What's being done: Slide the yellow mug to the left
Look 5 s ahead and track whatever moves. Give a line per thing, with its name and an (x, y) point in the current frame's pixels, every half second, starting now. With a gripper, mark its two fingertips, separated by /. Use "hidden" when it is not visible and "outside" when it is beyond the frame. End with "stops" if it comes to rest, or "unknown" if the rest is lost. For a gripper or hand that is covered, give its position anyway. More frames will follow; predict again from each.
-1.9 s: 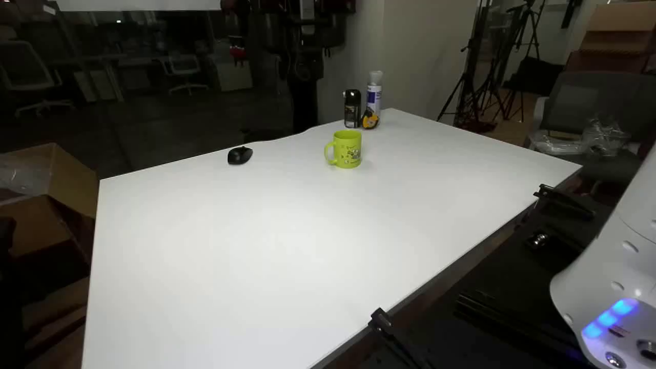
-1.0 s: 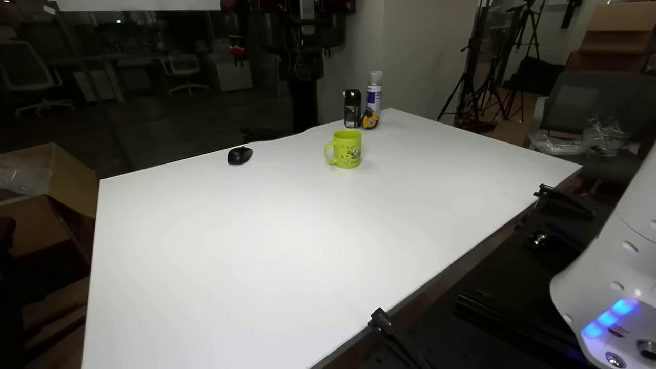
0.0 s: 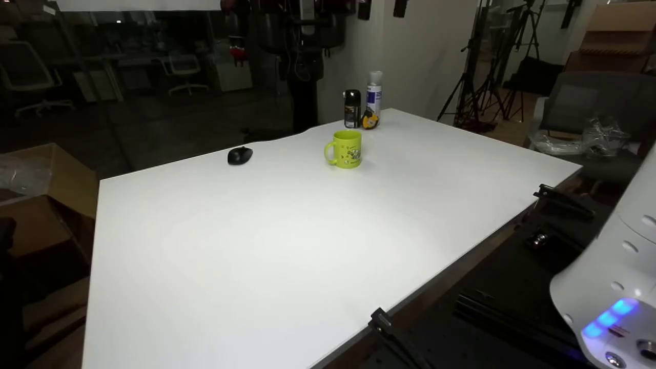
gripper: (396, 18)/(364, 20) (393, 38)/(362, 40) (387, 58)/(361, 62) (379, 80)/(357, 84) (367, 81)/(348, 88) (356, 93)/(342, 102) (336, 106)/(319, 113) (332, 113)/(314, 120) (338, 125)/(318, 132) (346, 135)/(324, 142) (353, 131)/(332, 138)

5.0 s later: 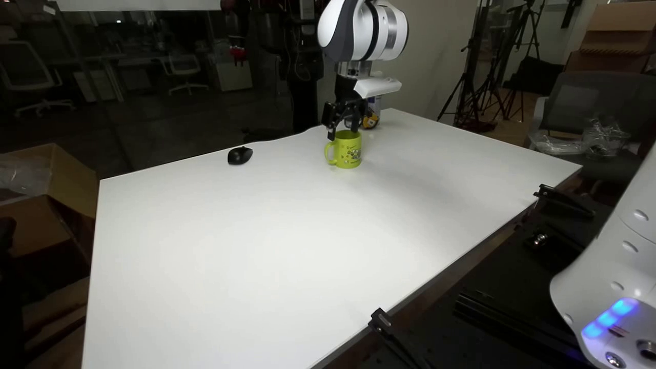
yellow mug: (344, 150) (344, 150) (344, 150) (344, 150) (344, 150) (343, 148) (339, 146) (334, 146) (330, 146) (313, 152) (294, 160)
gripper: (353, 131)/(332, 138) (360, 131)/(342, 138) (361, 127)/(348, 135) (357, 129)/(345, 138) (347, 132)/(338, 142) (340, 138)/(336, 143) (332, 140)/(331, 142) (328, 141)/(327, 142) (327, 141)/(326, 142) (312, 147)/(311, 148) (291, 156)/(290, 157)

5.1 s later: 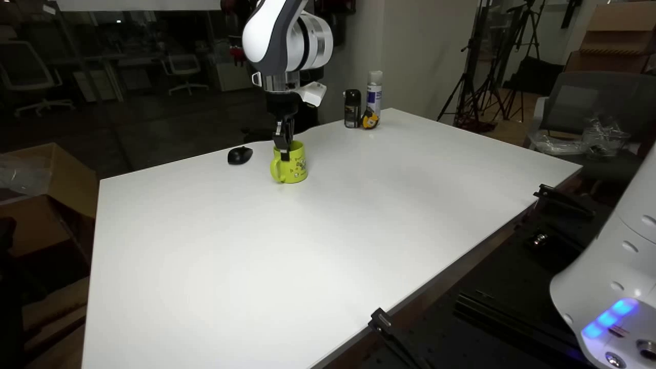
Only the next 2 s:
gripper: (286, 158)/(286, 159) (277, 163)/(276, 165) (279, 171)/(274, 181) (278, 161)/(271, 176) (268, 135)/(262, 151)

